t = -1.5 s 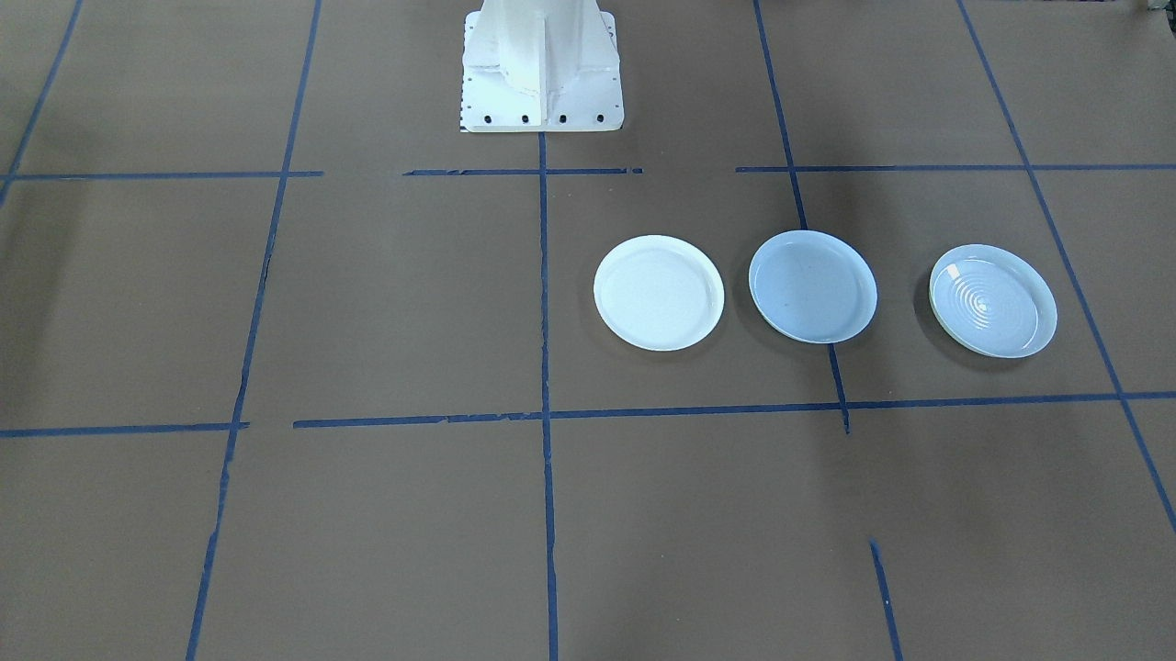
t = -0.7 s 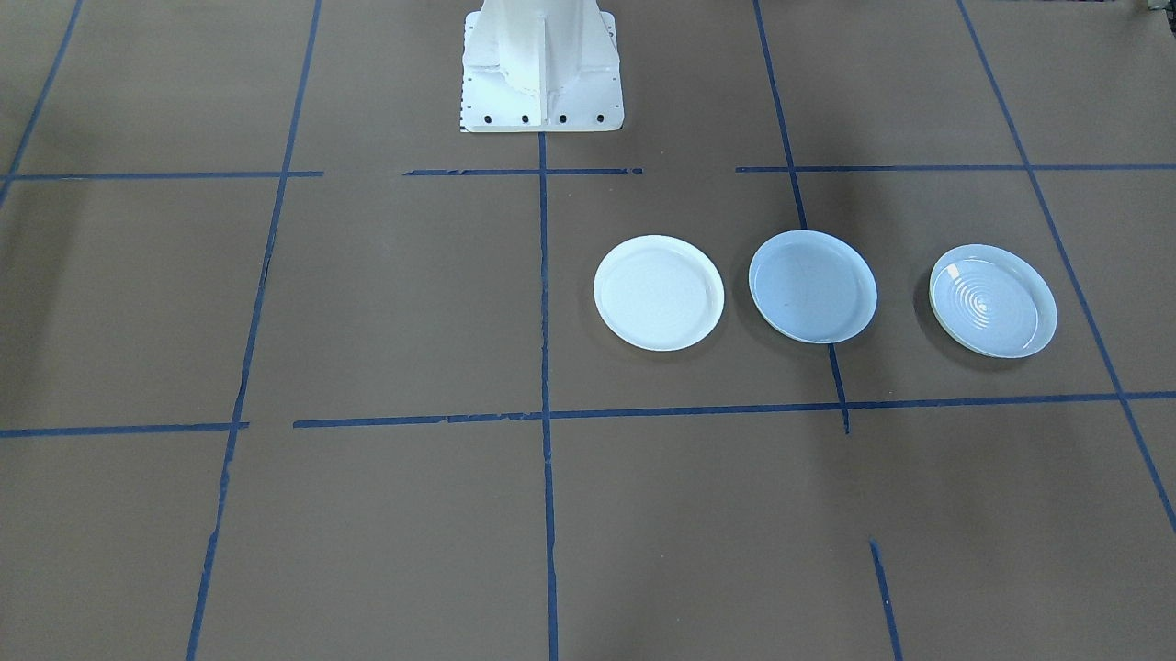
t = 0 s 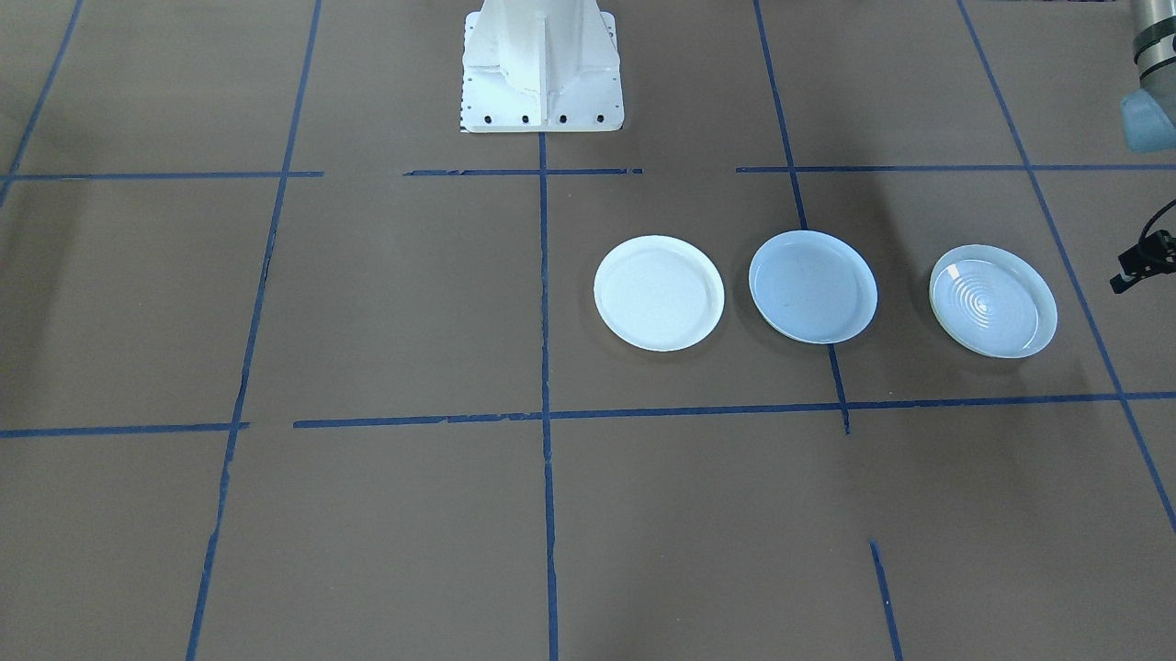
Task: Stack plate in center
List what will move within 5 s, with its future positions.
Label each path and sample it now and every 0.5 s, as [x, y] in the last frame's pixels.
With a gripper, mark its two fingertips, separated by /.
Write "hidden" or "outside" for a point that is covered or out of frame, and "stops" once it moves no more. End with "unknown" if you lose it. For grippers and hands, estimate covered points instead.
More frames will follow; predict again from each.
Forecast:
light blue plate: [992, 301] [992, 301] [992, 301] [991, 301] [987, 299] [983, 298] [959, 301] [923, 307] [872, 292] [834, 286] [814, 286]
black gripper: [1112, 285]/[1117, 292] [1079, 285]/[1084, 293] [1046, 286]/[1051, 295] [1025, 287]/[1030, 296] [1028, 287]/[1033, 296] [1031, 288]/[1035, 296] [1010, 289]/[1014, 296] [975, 290]/[979, 297] [925, 277]/[930, 284] [882, 262]/[889, 271] [835, 255]/[842, 264]

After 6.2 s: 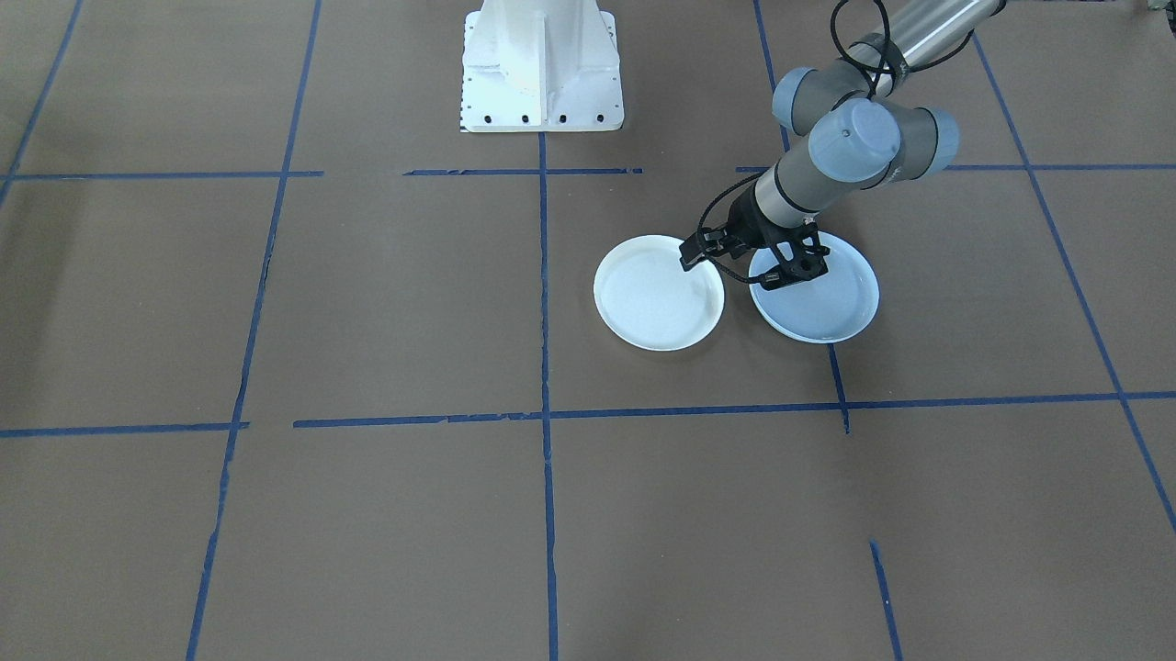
white plate: [658, 292] [650, 285] [643, 275] [637, 260] [697, 262] [757, 271] [809, 279] stops
black gripper: [682, 263]/[689, 270] [690, 258]/[696, 265] [694, 249]/[699, 256] [691, 233]/[697, 240] [755, 239]/[761, 248] [817, 246]/[823, 255] [870, 251]/[877, 260] [933, 255]/[939, 265] [983, 259]/[989, 268] outside outside

